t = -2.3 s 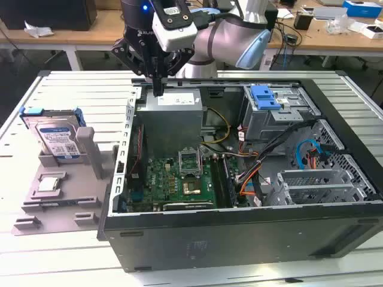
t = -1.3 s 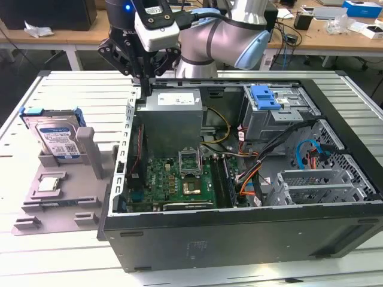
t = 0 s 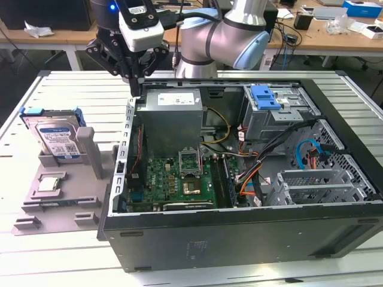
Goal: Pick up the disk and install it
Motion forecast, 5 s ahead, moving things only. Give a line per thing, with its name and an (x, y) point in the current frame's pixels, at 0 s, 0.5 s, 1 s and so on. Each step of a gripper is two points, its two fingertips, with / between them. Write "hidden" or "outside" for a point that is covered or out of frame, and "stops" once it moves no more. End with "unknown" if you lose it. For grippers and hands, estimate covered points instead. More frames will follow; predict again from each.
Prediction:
black two-finger gripper: (134, 96)/(138, 96) (131, 96)/(135, 95) (128, 96)/(132, 95) (125, 96)/(129, 95) (120, 96)/(125, 95) (115, 96)/(119, 96) (109, 96)/(113, 96) (104, 96)/(108, 96) (98, 96)/(102, 96) (92, 96)/(97, 96) (87, 96)/(91, 96)

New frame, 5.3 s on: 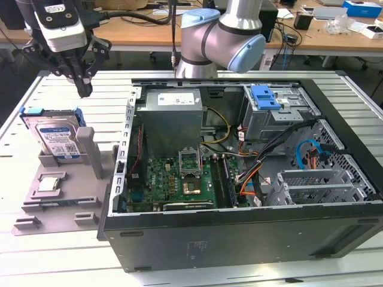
black two-finger gripper: (83, 96)/(87, 96) (78, 96)/(82, 96) (72, 97)/(76, 96) (66, 97)/(71, 96) (59, 97)/(63, 96) (51, 97)/(55, 96) (44, 97)/(48, 96) (38, 97)/(43, 96) (32, 97)/(37, 96) (26, 98)/(30, 96) (19, 98)/(23, 96)

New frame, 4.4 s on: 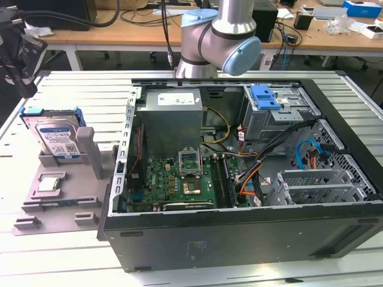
black two-finger gripper: (28, 97)/(32, 96) (20, 98)/(24, 96) (15, 98)/(19, 96) (10, 98)/(14, 96) stops

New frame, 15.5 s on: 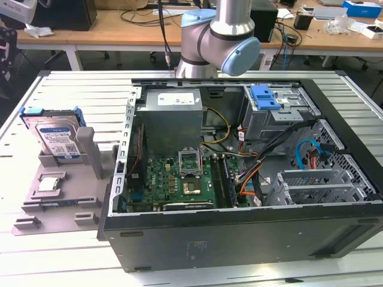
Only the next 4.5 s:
black two-finger gripper: (8, 98)/(10, 96) (8, 98)/(10, 96) (7, 98)/(10, 96) (7, 98)/(10, 96) (7, 98)/(10, 96) (7, 98)/(10, 96) (4, 101)/(12, 92) (2, 105)/(14, 87) (0, 109)/(17, 81) (0, 110)/(20, 79)

